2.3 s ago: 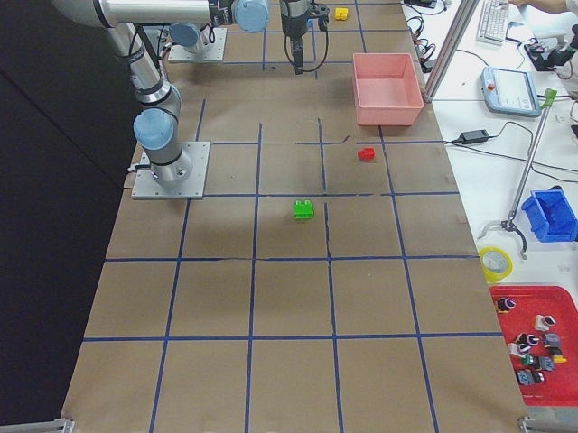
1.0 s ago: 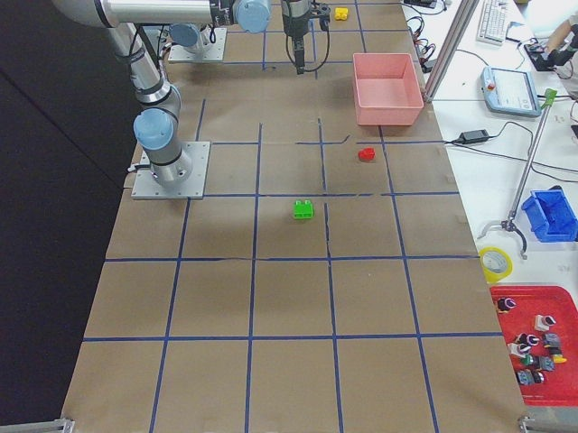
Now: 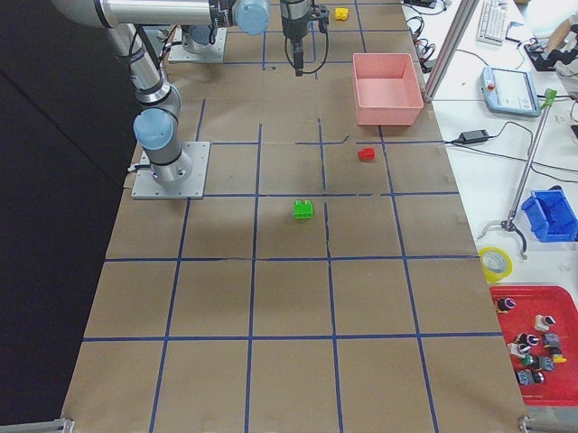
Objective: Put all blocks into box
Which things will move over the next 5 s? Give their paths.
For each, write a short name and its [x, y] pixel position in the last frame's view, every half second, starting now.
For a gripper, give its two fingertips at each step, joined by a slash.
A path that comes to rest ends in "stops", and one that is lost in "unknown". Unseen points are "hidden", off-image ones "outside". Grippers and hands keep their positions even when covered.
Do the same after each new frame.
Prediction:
robot's left gripper: outside outside outside [307, 2]/[296, 9] [312, 13]/[301, 20] [310, 18]/[299, 25] [308, 21]/[298, 27] [307, 23]/[302, 26] [307, 22]/[305, 23] [310, 18]/[309, 18] outside
robot's right gripper: [298, 58]/[300, 76] [297, 62]/[299, 80] [301, 92]/[304, 109] [303, 124]/[309, 144] [299, 156]/[305, 177] [303, 185]/[309, 208] [304, 193]/[306, 216] [304, 197]/[304, 219] stops

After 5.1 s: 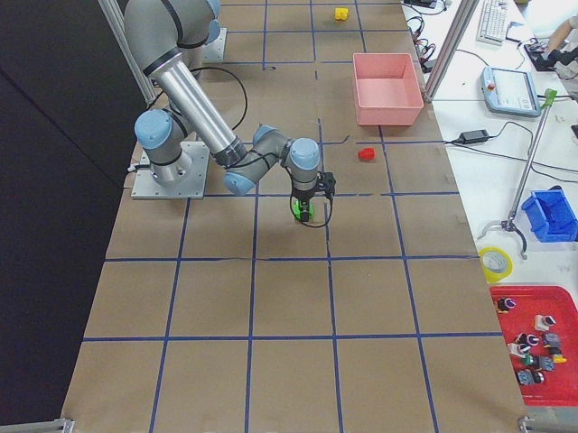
green block: [303, 209] [305, 209] [306, 208] [317, 186] [335, 148] [353, 109] [367, 71] [373, 56] [371, 75] [372, 87] [377, 85]
blue block: hidden hidden [372, 27] [374, 36] [376, 52] [379, 68] stops
robot's left gripper: outside outside [368, 21]/[368, 22] [377, 45]/[377, 46] [377, 53]/[378, 56] [377, 40]/[382, 51] [374, 12]/[378, 22] outside/[367, 1] outside [342, 3]/[342, 10] [344, 8]/[343, 16]
robot's right gripper: [302, 199]/[303, 220] [303, 200]/[303, 220] [305, 204]/[306, 218] [311, 196]/[311, 211] [340, 162]/[344, 177] [356, 106]/[361, 121] [364, 61]/[369, 75] [373, 46]/[378, 60] [376, 46]/[381, 61] [382, 39]/[392, 59] [383, 56]/[394, 73]

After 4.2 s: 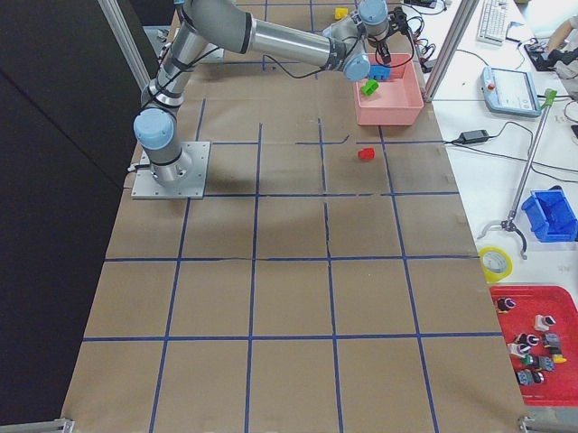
yellow block: [341, 14] hidden hidden hidden hidden [342, 12] [344, 9] [345, 6] [357, 14] [370, 23] hidden
robot's left gripper: outside/[343, 3] [343, 5]/[342, 13] [343, 10]/[343, 18] [340, 14]/[340, 21] [341, 13]/[341, 20] [341, 14]/[341, 20] [341, 15]/[341, 20] [345, 8]/[344, 13] outside/[359, 3] [372, 15]/[374, 22] [370, 44]/[374, 50]
robot's right gripper: [378, 41]/[386, 61] [384, 45]/[395, 63] [378, 61]/[389, 79] [371, 88]/[380, 105] [364, 119]/[370, 137] [355, 137]/[358, 155] [361, 142]/[365, 160] [365, 146]/[369, 163] [364, 149]/[368, 164] [364, 151]/[366, 160] [365, 145]/[367, 151]

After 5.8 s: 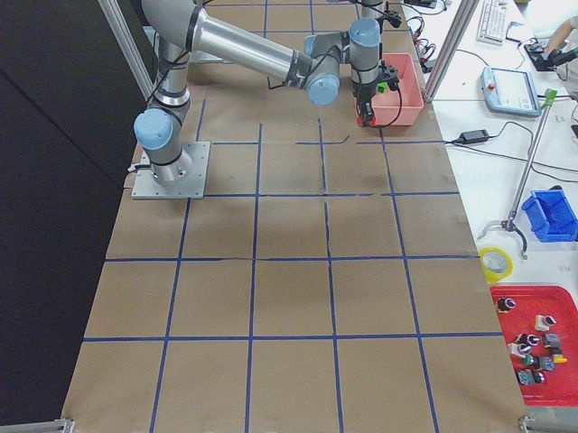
red block: [365, 120] [374, 99] [384, 77] [391, 60] hidden hidden hidden hidden hidden hidden hidden
robot's left gripper: [371, 61]/[377, 69] [373, 21]/[377, 31] outside outside outside stops
robot's right gripper: [364, 120]/[366, 127] [364, 98]/[367, 106] [377, 66]/[379, 74] [390, 58]/[392, 66] [387, 48]/[392, 68] [381, 36]/[386, 57] [348, 37]/[354, 56] [298, 45]/[303, 63] [284, 49]/[288, 67] stops

